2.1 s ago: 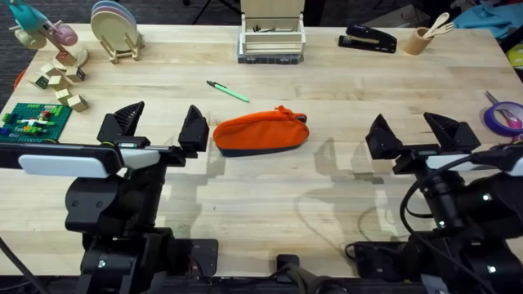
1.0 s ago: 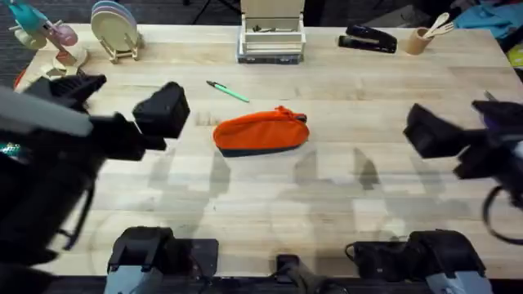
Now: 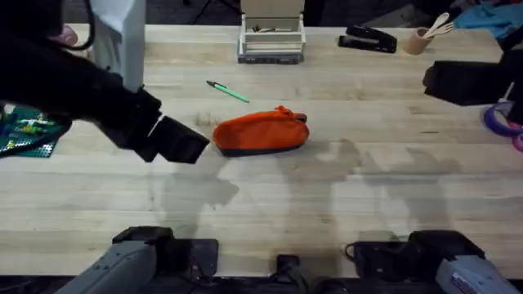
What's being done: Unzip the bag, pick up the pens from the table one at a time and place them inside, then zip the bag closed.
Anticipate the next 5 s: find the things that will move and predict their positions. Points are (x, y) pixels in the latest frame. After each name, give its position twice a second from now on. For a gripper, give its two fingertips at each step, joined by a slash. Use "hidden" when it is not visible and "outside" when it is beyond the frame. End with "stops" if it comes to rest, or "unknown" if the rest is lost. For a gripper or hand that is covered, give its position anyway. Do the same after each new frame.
robot's left gripper: (162, 112)/(200, 140) (176, 109)/(206, 134) (204, 101)/(221, 126) (223, 110)/(235, 134) (232, 126)/(232, 126) stops
robot's right gripper: (430, 69)/(490, 67) (430, 69)/(490, 67) (430, 69)/(490, 67) (430, 69)/(490, 67) (430, 69)/(489, 68) (354, 78)/(387, 71) (298, 105)/(326, 89) (282, 98)/(308, 85) (274, 106)/(297, 95) (276, 107)/(288, 101) (280, 107)/(280, 107)

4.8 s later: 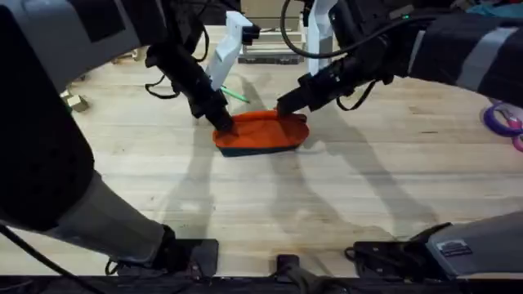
robot's left gripper: (233, 127)/(233, 127) (233, 127)/(233, 127) (232, 127)/(232, 127) (232, 127)/(233, 127) (231, 127)/(231, 127) (229, 119)/(236, 134) (226, 119)/(237, 141) (198, 89)/(215, 119) (180, 83)/(202, 113) stops
robot's right gripper: (277, 109)/(282, 106) (280, 107)/(280, 107) (271, 103)/(271, 103) (230, 104)/(230, 103) (225, 102)/(236, 94) (255, 100)/(284, 80) (272, 105)/(302, 82) (284, 98)/(308, 59) (282, 89)/(294, 35) (284, 70)/(285, 62) (284, 78)/(284, 78)

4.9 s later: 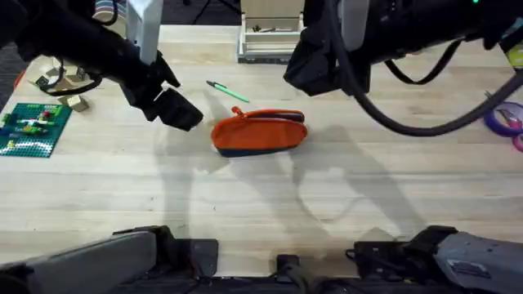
robot's left gripper: (180, 83)/(202, 113) (180, 83)/(202, 113) (180, 83)/(202, 113) (180, 83)/(202, 113) (180, 83)/(202, 113) (180, 83)/(202, 113) (180, 81)/(202, 111) (187, 62)/(205, 98) (198, 46)/(211, 83) (213, 57)/(223, 87) (221, 73)/(230, 98)
robot's right gripper: (282, 74)/(282, 74) (283, 88)/(283, 88) (274, 109)/(274, 109) (268, 113)/(268, 113) (265, 117)/(265, 117) (260, 143)/(262, 113) (259, 143)/(262, 112) (264, 128)/(268, 87) (274, 132)/(279, 88) (275, 136)/(283, 94) (267, 143)/(277, 101)

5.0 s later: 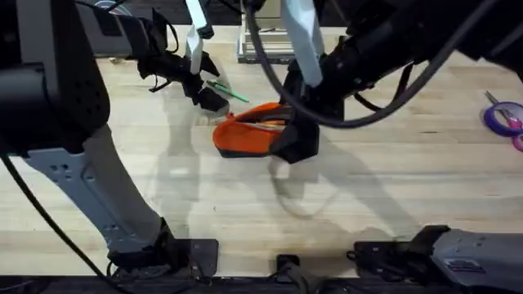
green pen: (228, 91) (228, 91) (228, 91) (228, 91) (223, 86) (236, 60) (263, 73) (280, 86) (294, 96) (294, 105) (293, 109)
robot's left gripper: (221, 73)/(230, 98) (222, 75)/(231, 98) (224, 82)/(230, 96) (228, 89)/(228, 89) (223, 83)/(223, 83) (227, 53)/(227, 53) (260, 68)/(260, 68) (291, 86)/(291, 86) (293, 92)/(293, 92) (292, 104)/(292, 104) (292, 104)/(292, 104)
robot's right gripper: (267, 143)/(277, 101) (256, 149)/(264, 103) (261, 140)/(270, 83) (265, 139)/(274, 78) (276, 134)/(287, 69) (319, 154)/(333, 79) (375, 151)/(409, 77) (388, 147)/(428, 75) (390, 145)/(432, 74) (410, 127)/(469, 65) (407, 127)/(468, 75)

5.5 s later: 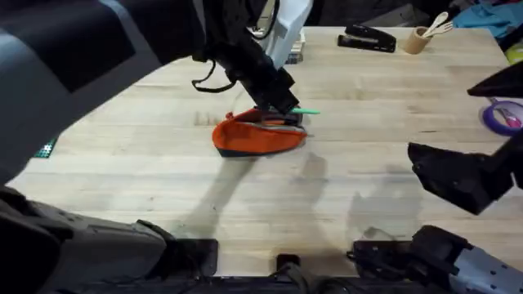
green pen: (293, 110) (291, 123) (275, 126) stops
robot's left gripper: (292, 106)/(292, 106) (293, 117)/(293, 118) (273, 123)/(273, 124) (262, 109)/(285, 133) (252, 92)/(278, 116) (217, 82)/(242, 108) (196, 84)/(212, 115) (174, 81)/(192, 110) (174, 80)/(192, 110) (175, 80)/(191, 111) (175, 93)/(185, 129)
robot's right gripper: (410, 139)/(469, 88) (411, 139)/(469, 88) (411, 139)/(469, 88) (411, 139)/(469, 88) (411, 139)/(469, 88) (408, 131)/(468, 79) (375, 123)/(425, 75) (324, 102)/(362, 64) (289, 96)/(313, 74) (260, 85)/(284, 69) (225, 81)/(255, 61)

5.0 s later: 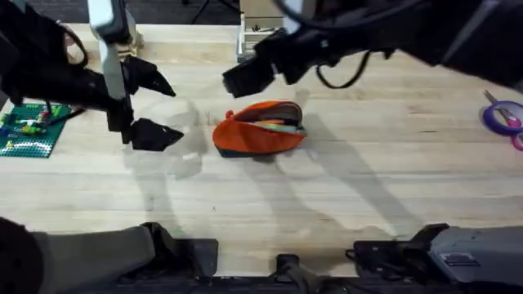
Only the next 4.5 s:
robot's left gripper: (175, 93)/(185, 129) (182, 102)/(191, 138) stops
robot's right gripper: (225, 81)/(255, 61) (215, 101)/(245, 92) (209, 118)/(238, 108) (223, 113)/(225, 113) (224, 113)/(224, 113) (226, 98)/(226, 98) (217, 101)/(239, 95) (209, 98)/(242, 86) (204, 111)/(238, 90) (207, 114)/(241, 94)

